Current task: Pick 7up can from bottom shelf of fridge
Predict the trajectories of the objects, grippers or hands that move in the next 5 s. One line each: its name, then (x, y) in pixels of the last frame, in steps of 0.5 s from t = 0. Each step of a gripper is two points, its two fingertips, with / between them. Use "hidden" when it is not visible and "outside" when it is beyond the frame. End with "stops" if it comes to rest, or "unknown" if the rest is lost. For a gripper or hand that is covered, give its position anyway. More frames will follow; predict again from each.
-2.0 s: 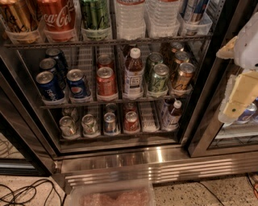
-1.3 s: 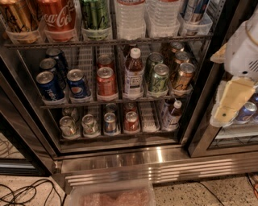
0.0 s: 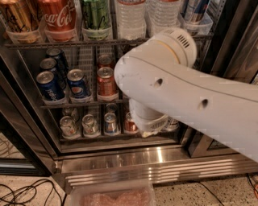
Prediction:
robot gripper: (144, 136)/(143, 112) (144, 137)/(143, 126) (142, 140)/(141, 136) (130, 140)/(131, 137) (113, 144)/(114, 142) (112, 145)/(114, 142) (109, 146)/(111, 144) (101, 144)/(103, 142) (96, 142)/(99, 141) (92, 142)/(95, 141) (90, 141)/(92, 140)

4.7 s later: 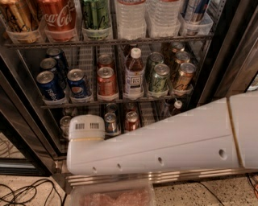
robot gripper: (91, 142)/(93, 141) (90, 141)/(92, 140) (88, 140)/(91, 139) (86, 137)/(89, 136) (86, 134)/(89, 133) (86, 132)/(89, 131) (85, 131)/(88, 130) (85, 131)/(88, 130) (86, 134)/(89, 134) (87, 138)/(90, 137) (85, 140)/(88, 139)

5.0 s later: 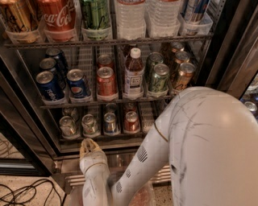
robot gripper: (85, 140)/(88, 139) (86, 139)/(89, 139) (86, 139)/(90, 138) (87, 138)/(91, 137) (81, 139)/(98, 133) (74, 141)/(105, 129) (76, 138)/(101, 128) (78, 135)/(98, 126) (78, 133)/(99, 124) (79, 131)/(100, 122) (80, 129)/(101, 120)

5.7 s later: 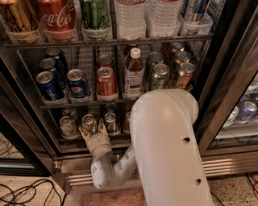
silver-green 7up can: (90, 125) (91, 124) (91, 124) (92, 123) (92, 121) (91, 119) (89, 118) (87, 119) (86, 122) (86, 128) (89, 138)
robot gripper: (80, 127)/(101, 118) (80, 126)/(100, 118) (81, 125)/(100, 118) (81, 124)/(100, 118) (81, 123)/(100, 117) (80, 121)/(100, 115) (77, 121)/(98, 115) (75, 122)/(96, 115) (74, 125)/(95, 118) (74, 131)/(94, 123) (75, 139)/(94, 131)

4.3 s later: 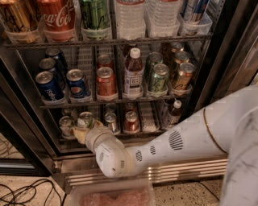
silver-green 7up can: (85, 125) (88, 135) (90, 144) (92, 144) (93, 146) (91, 151) (90, 157) (95, 160) (102, 162) (107, 165) (105, 167)
robot gripper: (73, 128)/(94, 120) (75, 137)/(94, 129) (77, 145)/(94, 137) (79, 143)/(96, 137) (81, 144)/(95, 140) (80, 146)/(90, 146) (78, 151)/(86, 154) (83, 154)/(89, 158) (91, 156)/(96, 160) (95, 159)/(100, 164) (94, 160)/(98, 165)

